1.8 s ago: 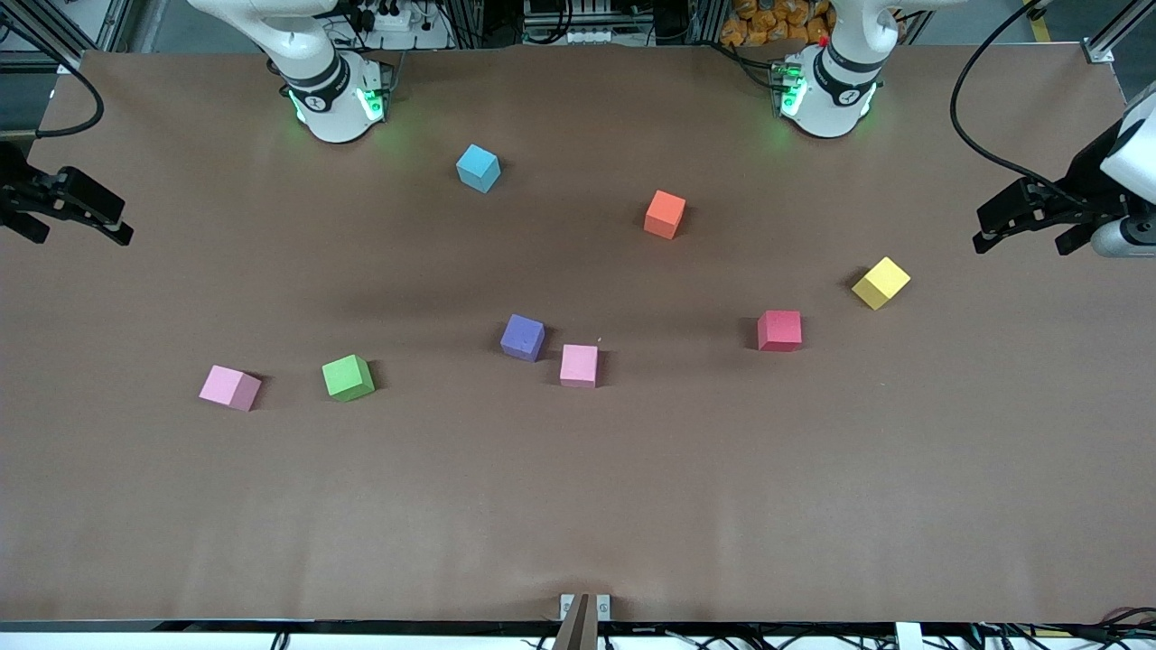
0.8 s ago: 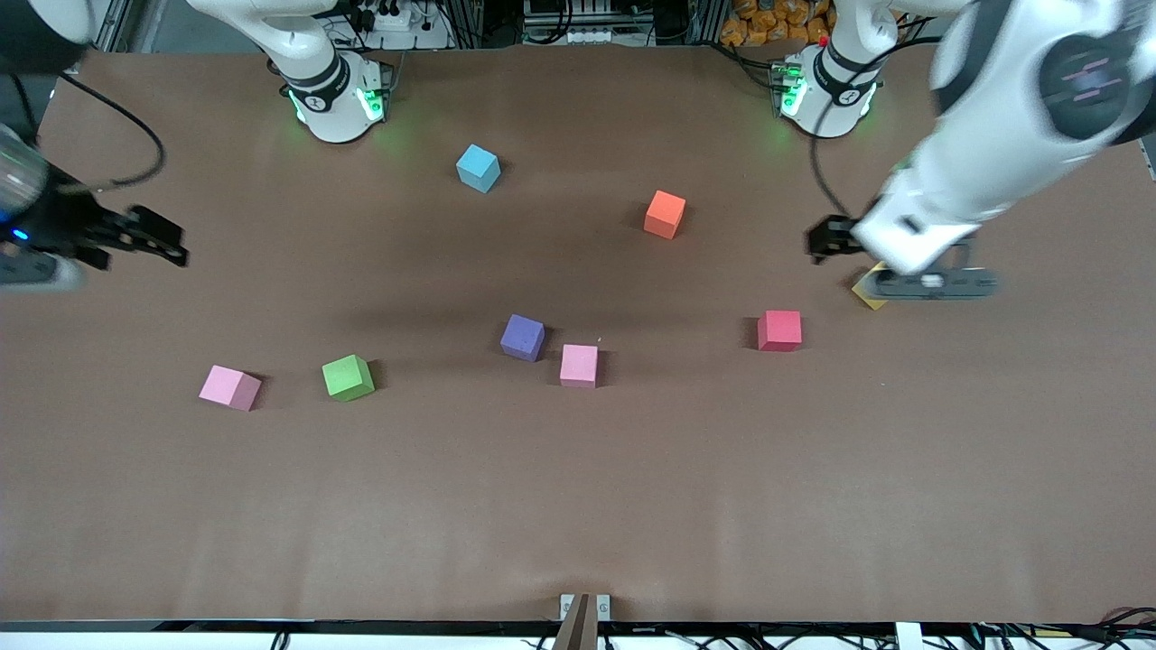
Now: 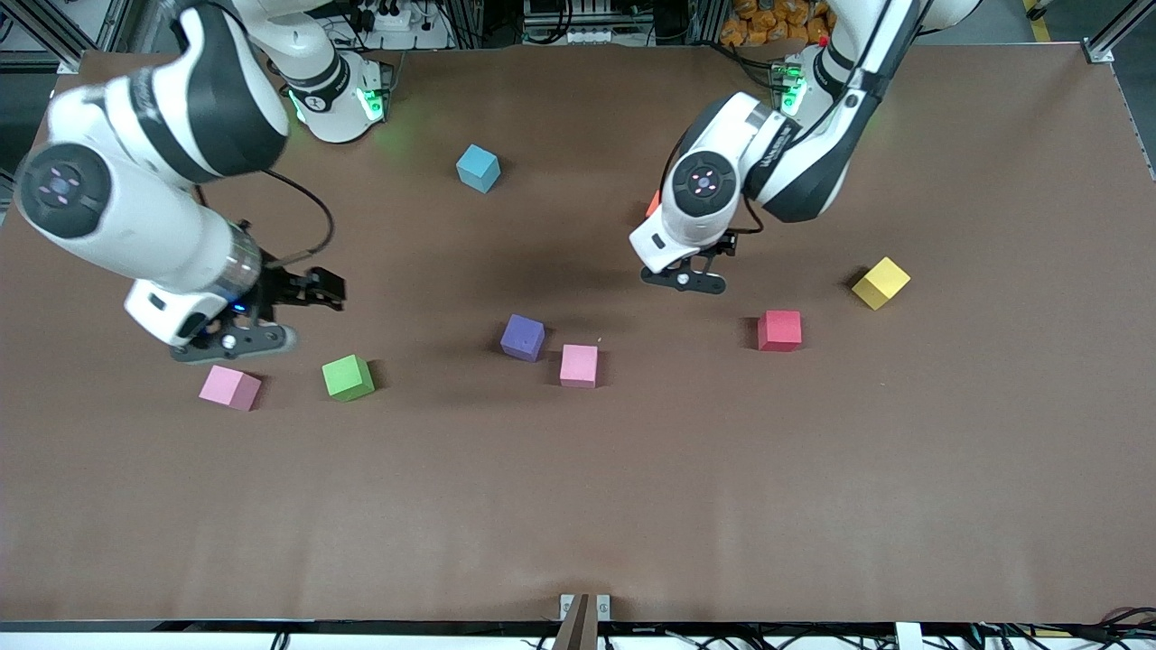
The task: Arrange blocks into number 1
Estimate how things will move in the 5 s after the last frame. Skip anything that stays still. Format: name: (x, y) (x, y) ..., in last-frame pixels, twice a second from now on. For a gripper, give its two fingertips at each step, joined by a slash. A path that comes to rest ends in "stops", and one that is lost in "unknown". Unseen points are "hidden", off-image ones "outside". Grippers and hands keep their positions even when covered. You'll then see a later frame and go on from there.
orange block: (665, 215) (665, 215) (665, 215) (665, 215) (665, 215) (660, 213) (648, 208) hidden hidden (605, 199) (605, 199)
purple block: (522, 338) (522, 338) (522, 338) (522, 338) (522, 338) (521, 339) (514, 341) (501, 341) (485, 340) (470, 340) hidden
robot's left gripper: (660, 243)/(711, 250) (657, 219)/(702, 233) (644, 202)/(687, 218) (644, 201)/(685, 217) (645, 206)/(681, 220) (641, 207)/(668, 214) (620, 212)/(649, 212) (597, 199)/(626, 200) (586, 192)/(620, 194) (593, 200)/(637, 202) (642, 238)/(689, 249)
robot's right gripper: (276, 314)/(338, 305) (376, 324)/(434, 325) (463, 323)/(514, 330) (485, 332)/(531, 343) (492, 331)/(536, 345) (498, 329)/(539, 344) (506, 333)/(532, 343) (468, 336)/(497, 344) (398, 358)/(429, 364) (415, 349)/(447, 352) (486, 312)/(518, 311)

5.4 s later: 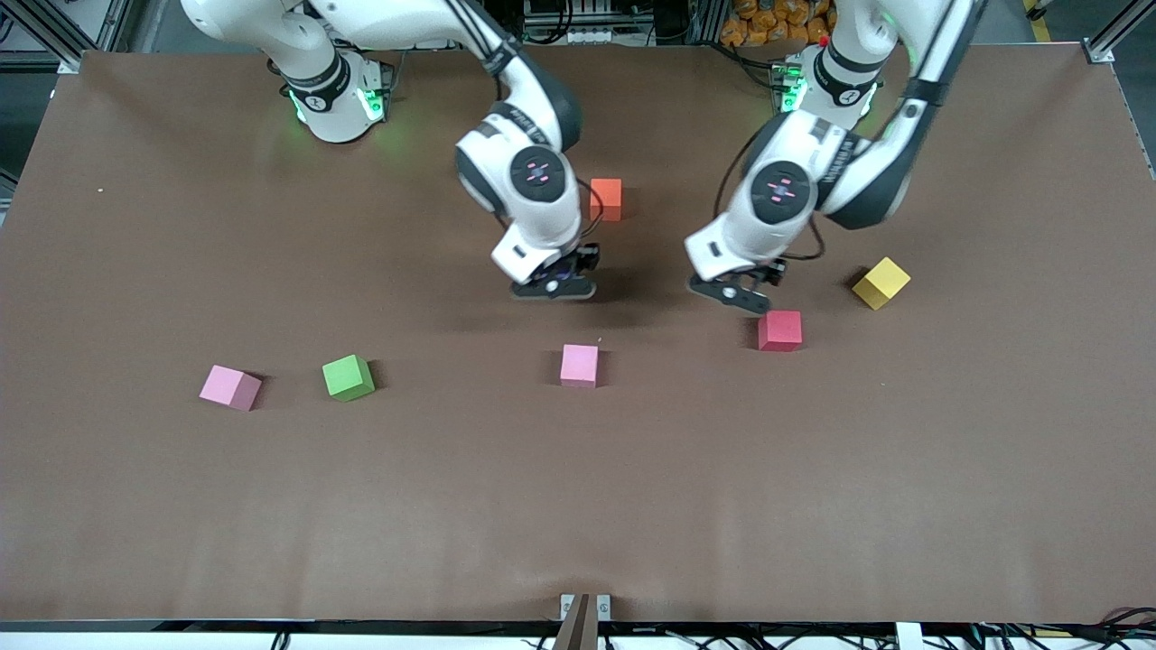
red block: (778, 330) (778, 330) (778, 330) (778, 330) (778, 330) (778, 330) (778, 330) (777, 330) (768, 328) (746, 313) (701, 286)
robot's left gripper: (704, 262)/(752, 278) (780, 289)/(832, 301) (784, 311)/(833, 314) (758, 334)/(806, 336) (754, 342)/(801, 343) (757, 344)/(803, 344) (755, 344)/(801, 343) (754, 337)/(795, 335) (757, 335)/(786, 334) (732, 317)/(762, 316) (692, 296)/(723, 294)
robot's right gripper: (541, 274)/(572, 273) (575, 253)/(604, 251) (587, 237)/(615, 235) (593, 234)/(621, 231) (593, 230)/(621, 227) (592, 231)/(620, 228) (594, 229)/(621, 226) (596, 226)/(623, 223) (588, 224)/(631, 221) (579, 240)/(627, 239) (460, 320)/(511, 323)

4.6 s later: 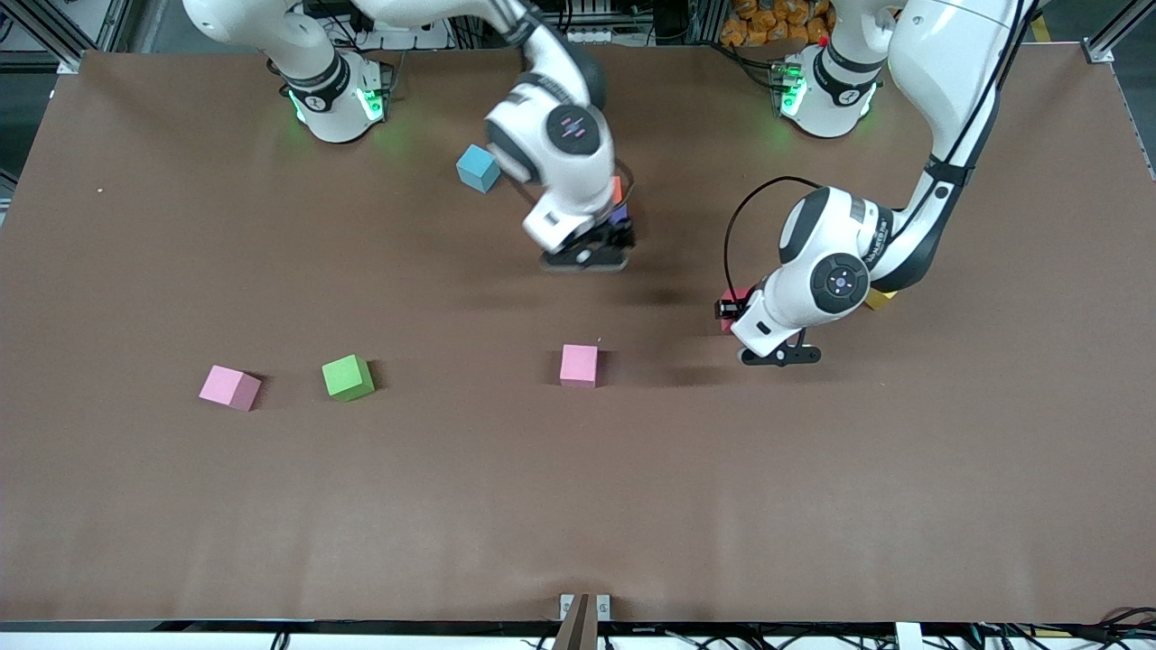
red block: (741, 311) (692, 280) hidden hidden hidden (614, 244) stops
green block: (347, 377) (347, 377) (347, 377) (347, 377) (348, 377) (350, 377) (355, 377) (360, 376) (366, 376) stops
robot's left gripper: (726, 315)/(757, 313) (673, 284)/(704, 282) (613, 252)/(643, 250) (605, 255)/(633, 253) (598, 247)/(627, 245) (593, 261)/(637, 257) (583, 293)/(631, 294) (560, 306)/(607, 312) (563, 332)/(610, 336) (562, 339)/(609, 342) (576, 349)/(623, 354)
robot's right gripper: (565, 253)/(614, 252) (429, 337)/(480, 340) (331, 382)/(384, 375) (307, 405)/(358, 388) (322, 394)/(369, 377) (328, 390)/(373, 373) (333, 383)/(371, 368) (353, 378)/(382, 366) (349, 381)/(378, 369) (361, 384)/(393, 373) (356, 387)/(387, 377)

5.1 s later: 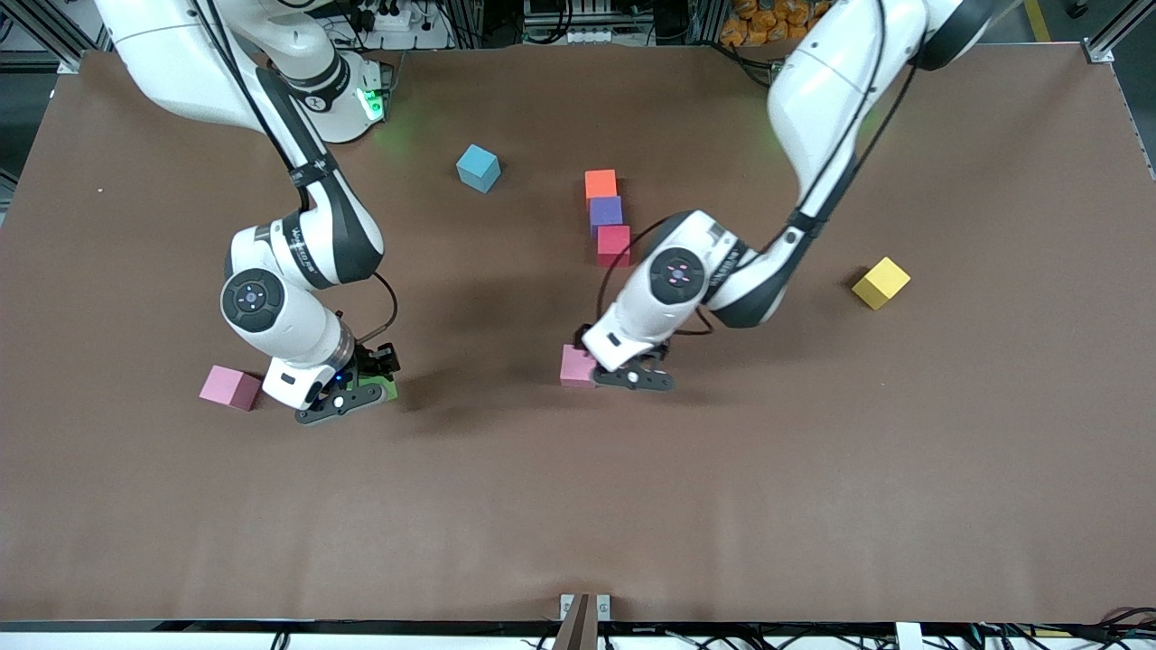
green block: (372, 381) hidden hidden hidden hidden hidden hidden hidden hidden (618, 271) (618, 271)
robot's left gripper: (589, 352)/(636, 358) (675, 334)/(723, 352) (784, 300)/(836, 314) (857, 295)/(911, 304) (857, 278)/(910, 289) (862, 273)/(913, 285) (880, 274)/(926, 296) (876, 282)/(923, 301) (913, 308)/(970, 312) (963, 324)/(1020, 314) (997, 333)/(1059, 322)
robot's right gripper: (355, 387)/(387, 377) (373, 381)/(405, 372) (473, 338)/(505, 331) (571, 299)/(601, 295) (592, 296)/(621, 292) (599, 283)/(627, 280) (599, 279)/(627, 277) (601, 275)/(630, 272) (596, 274)/(640, 270) (575, 312)/(623, 311) (541, 358)/(591, 356)

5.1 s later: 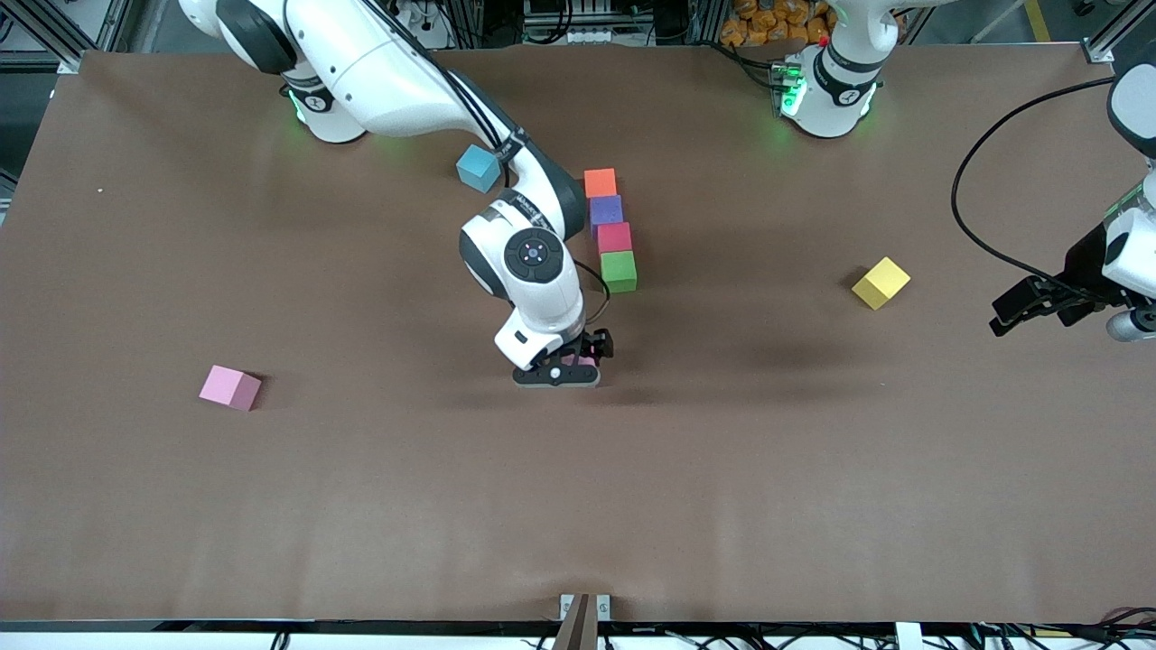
pink block: (578, 365) (578, 365) (582, 361) (600, 347) (618, 333) (632, 320) (631, 315) hidden hidden hidden (627, 300)
robot's left gripper: (998, 331)/(1060, 321) (978, 324)/(1044, 323) (970, 319)/(1037, 321) (959, 298)/(1026, 302) (966, 268)/(1034, 273) (972, 252)/(1042, 257) (970, 248)/(1040, 254) (955, 240)/(1024, 248) (983, 234)/(1056, 240) (979, 236)/(1052, 238) (995, 236)/(1069, 237)
robot's right gripper: (543, 362)/(593, 361) (548, 369)/(596, 368) (551, 365)/(598, 366) (555, 366)/(598, 367) (585, 357)/(614, 355) (615, 325)/(643, 319) (607, 321)/(635, 315) (605, 312)/(633, 305) (606, 307)/(633, 301) (608, 304)/(636, 298) (601, 302)/(643, 294)

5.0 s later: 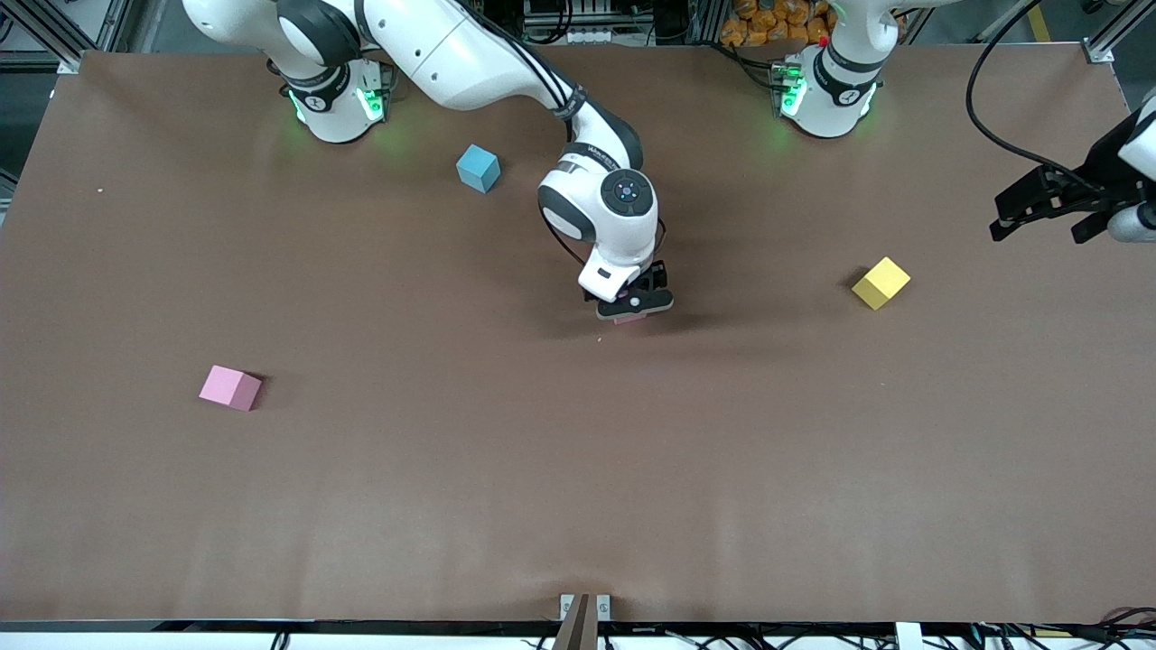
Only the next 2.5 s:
robot's right gripper: (601, 302)/(643, 294) (593, 310)/(641, 304) (473, 377)/(528, 376) (275, 414)/(335, 409) (195, 389)/(260, 380) (121, 326)/(194, 316)

